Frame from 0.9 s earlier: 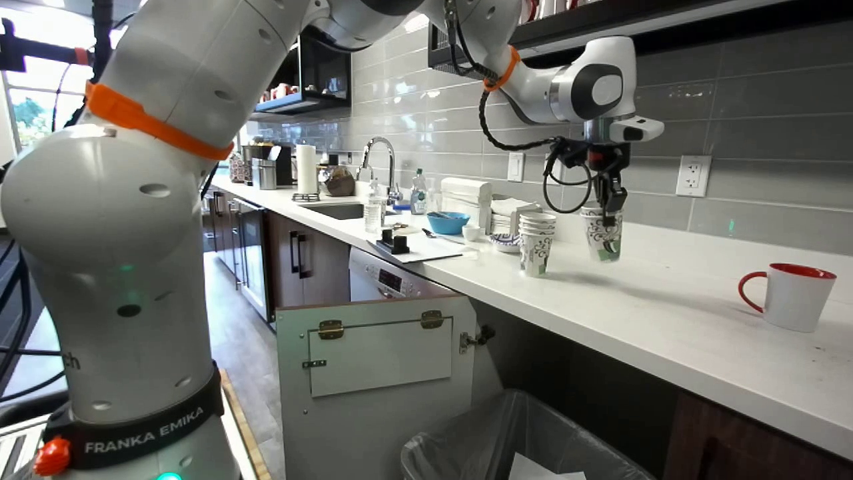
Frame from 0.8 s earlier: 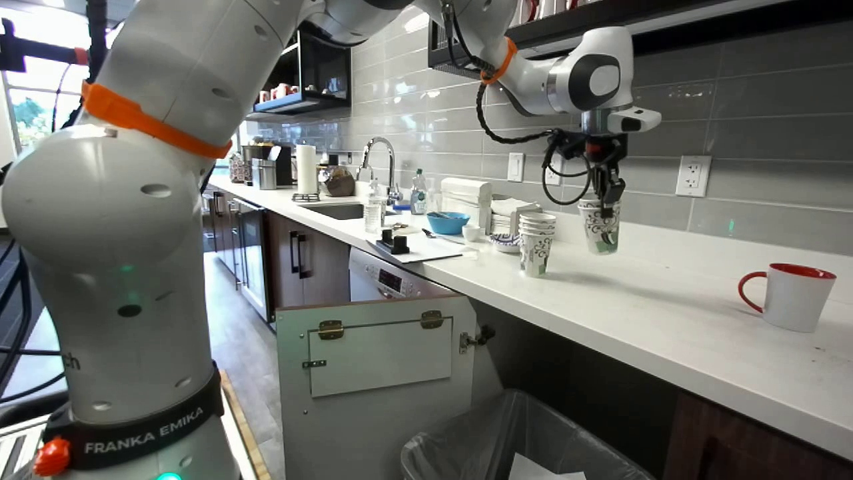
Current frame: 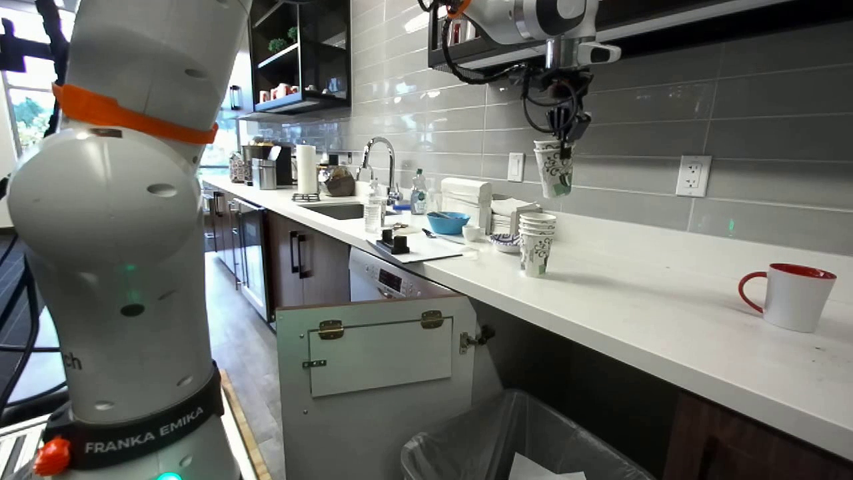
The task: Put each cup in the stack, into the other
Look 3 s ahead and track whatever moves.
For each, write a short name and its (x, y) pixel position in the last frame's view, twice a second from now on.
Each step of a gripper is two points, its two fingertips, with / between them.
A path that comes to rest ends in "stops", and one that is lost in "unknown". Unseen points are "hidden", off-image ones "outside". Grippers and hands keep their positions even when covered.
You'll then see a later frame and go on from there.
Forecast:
stack of patterned paper cups: (553, 168) (537, 174) (540, 185) (538, 191) (535, 197) (538, 223) (538, 228)
gripper: (567, 159)/(566, 158) (551, 165)/(549, 164) (553, 176)/(552, 176) (551, 183)/(549, 182) (547, 186)/(546, 185) (552, 189)/(542, 185) (566, 175)/(542, 166)

